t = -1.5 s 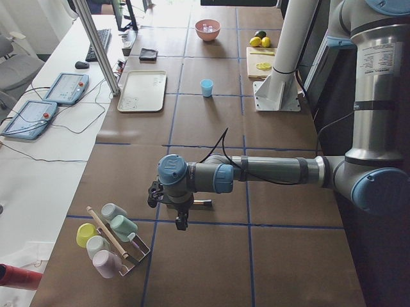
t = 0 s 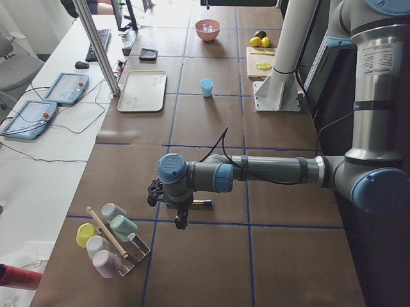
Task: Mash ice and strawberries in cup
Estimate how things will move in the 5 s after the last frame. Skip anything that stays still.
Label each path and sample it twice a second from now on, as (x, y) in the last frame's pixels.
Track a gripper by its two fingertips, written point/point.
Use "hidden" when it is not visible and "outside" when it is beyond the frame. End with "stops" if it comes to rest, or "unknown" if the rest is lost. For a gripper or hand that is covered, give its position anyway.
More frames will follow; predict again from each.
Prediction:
robot's right gripper: (205, 19)/(204, 14) (206, 27)/(205, 22) (211, 31)/(210, 25) (212, 32)/(210, 27) (212, 32)/(210, 27) (212, 31)/(210, 28) (211, 30)/(210, 28) (208, 23)/(207, 22) (200, 20)/(199, 18) (199, 33)/(198, 31) (200, 50)/(199, 48)

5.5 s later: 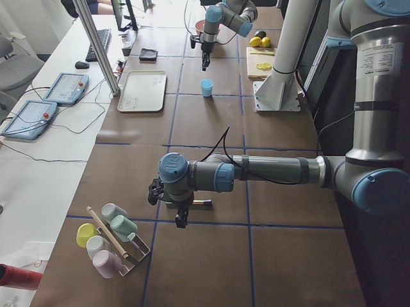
robot's right gripper: (203, 73)/(202, 71) (206, 82)/(206, 79) (208, 83)/(207, 80) (209, 85)/(207, 75) (197, 73)/(196, 64) (193, 46)/(190, 39) (200, 29)/(196, 23) (207, 28)/(203, 22) (207, 30)/(204, 25) stops

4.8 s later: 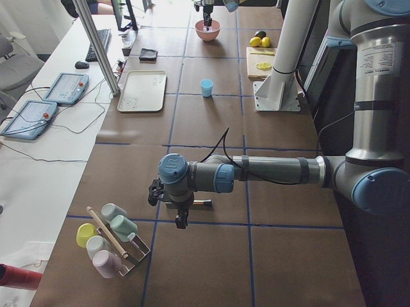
robot's right gripper: (207, 32)/(205, 28) (207, 33)/(205, 29) (207, 33)/(205, 29) (207, 33)/(205, 29) (206, 33)/(205, 31) (206, 31)/(205, 30) (201, 26)/(200, 24) (195, 29)/(195, 27) (196, 46)/(196, 44) (198, 67)/(199, 64) (204, 81)/(204, 78)

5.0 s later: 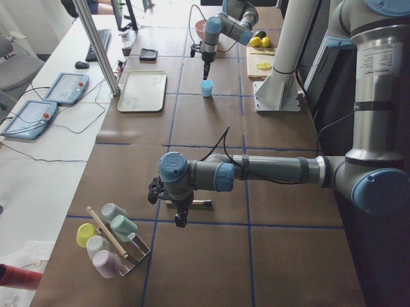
robot's right gripper: (204, 81)/(204, 78) (204, 82)/(204, 79) (203, 83)/(204, 75) (195, 65)/(195, 57) (194, 39)/(191, 32) (201, 28)/(197, 22) (205, 28)/(201, 22) (206, 29)/(203, 23) (206, 30)/(204, 24) stops

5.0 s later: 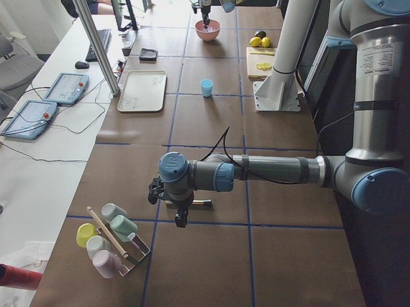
robot's right gripper: (206, 30)/(204, 27) (205, 28)/(204, 27) (196, 28)/(196, 27) (194, 44)/(194, 43) (197, 65)/(197, 63) (202, 80)/(202, 78) (205, 84)/(205, 81) (205, 85)/(206, 77) (196, 76)/(197, 68) (189, 53)/(187, 45) (195, 28)/(191, 22)

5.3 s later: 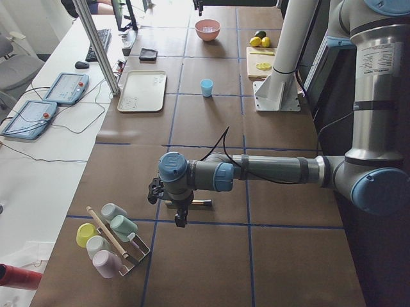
robot's left gripper: (185, 223)/(190, 201) (185, 222)/(189, 200) (177, 215)/(183, 194) (163, 199)/(172, 180) (174, 184)/(181, 167) (192, 175)/(195, 159) (204, 173)/(206, 157) (206, 174)/(209, 159) (206, 175)/(209, 160) (207, 173)/(209, 165) (207, 167)/(208, 162)
robot's right gripper: (200, 17)/(196, 12) (210, 8)/(207, 2) (214, 6)/(213, 1) stops

